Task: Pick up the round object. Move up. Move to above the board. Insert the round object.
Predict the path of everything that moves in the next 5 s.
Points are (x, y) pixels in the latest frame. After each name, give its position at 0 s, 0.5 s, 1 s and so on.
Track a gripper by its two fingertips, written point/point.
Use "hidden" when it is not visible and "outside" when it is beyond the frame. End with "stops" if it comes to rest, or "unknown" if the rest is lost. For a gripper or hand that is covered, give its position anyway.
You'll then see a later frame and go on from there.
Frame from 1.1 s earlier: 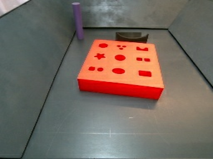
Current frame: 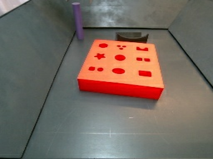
purple cylinder peg: (78, 22) (77, 21) (75, 21) (75, 21) (74, 19) (73, 13) (71, 7) (72, 5) (73, 3) (78, 4) (90, 5)
gripper: (90, 3)/(70, 1) (85, 12)/(66, 10) (80, 12)/(72, 12) (79, 13)/(71, 12) (78, 11)/(70, 11) (77, 1)/(68, 0) outside outside outside outside outside

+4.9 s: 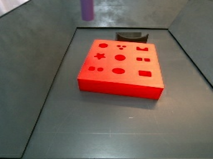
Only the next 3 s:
purple cylinder peg: (87, 5) (100, 7) (111, 12) (122, 21) (123, 29) (123, 35) (118, 42)
gripper: outside outside outside (135, 7)/(120, 6) (134, 18)/(120, 17) (132, 23)/(119, 22) (126, 31)/(113, 30)

